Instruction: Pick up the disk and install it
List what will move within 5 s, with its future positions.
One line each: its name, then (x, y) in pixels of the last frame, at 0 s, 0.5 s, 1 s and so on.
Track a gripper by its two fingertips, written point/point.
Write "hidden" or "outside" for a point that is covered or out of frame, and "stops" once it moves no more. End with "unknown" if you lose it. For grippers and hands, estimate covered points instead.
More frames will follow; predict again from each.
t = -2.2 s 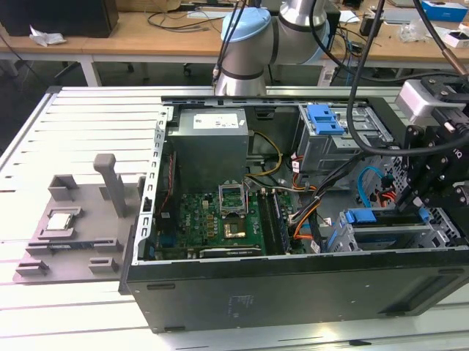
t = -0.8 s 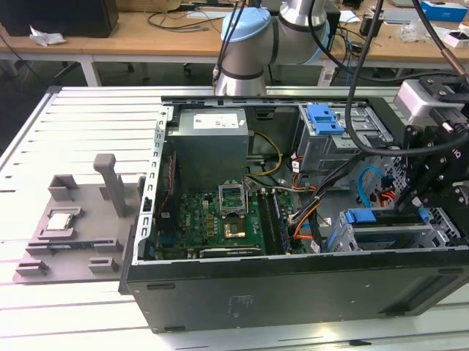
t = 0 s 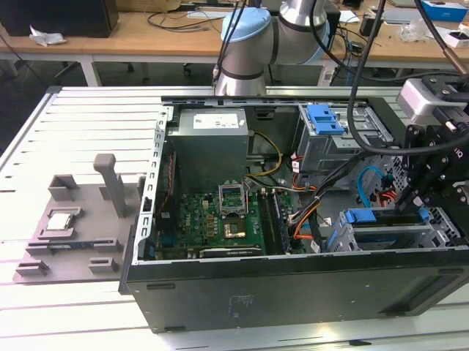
gripper: (407, 204)/(409, 208) (405, 207)/(407, 212) (407, 200)/(412, 208) (413, 194)/(414, 196) (418, 188)/(418, 189) (418, 187)/(419, 187) (418, 187)/(419, 187) (418, 187)/(419, 187) (417, 184)/(420, 190) (414, 181)/(422, 192) (409, 178)/(417, 189)

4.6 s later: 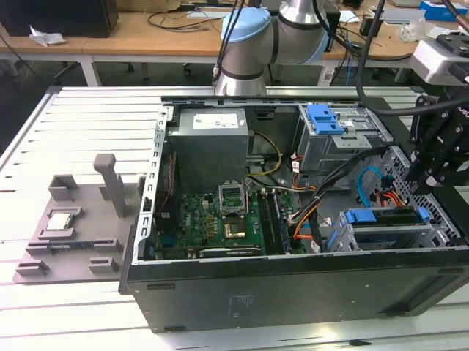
gripper: (414, 180)/(421, 192) (408, 177)/(415, 189) (402, 175)/(409, 186) (392, 173)/(399, 185) (389, 175)/(395, 186) (387, 175)/(394, 186) (388, 176)/(393, 185) (390, 179)/(392, 182) (389, 179)/(391, 182) (389, 179)/(391, 183) (388, 182)/(390, 186)

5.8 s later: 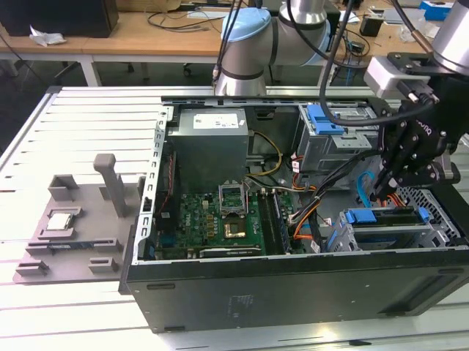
blue SATA cable: (367, 188) (368, 191) (371, 192) (373, 193) (375, 193) stops
gripper: (384, 189)/(386, 192) (385, 195)/(387, 199) (389, 200)/(391, 204) (392, 203)/(394, 207) (394, 203)/(396, 207) (396, 205)/(398, 209) (397, 204)/(399, 207) (401, 207)/(403, 210) stops

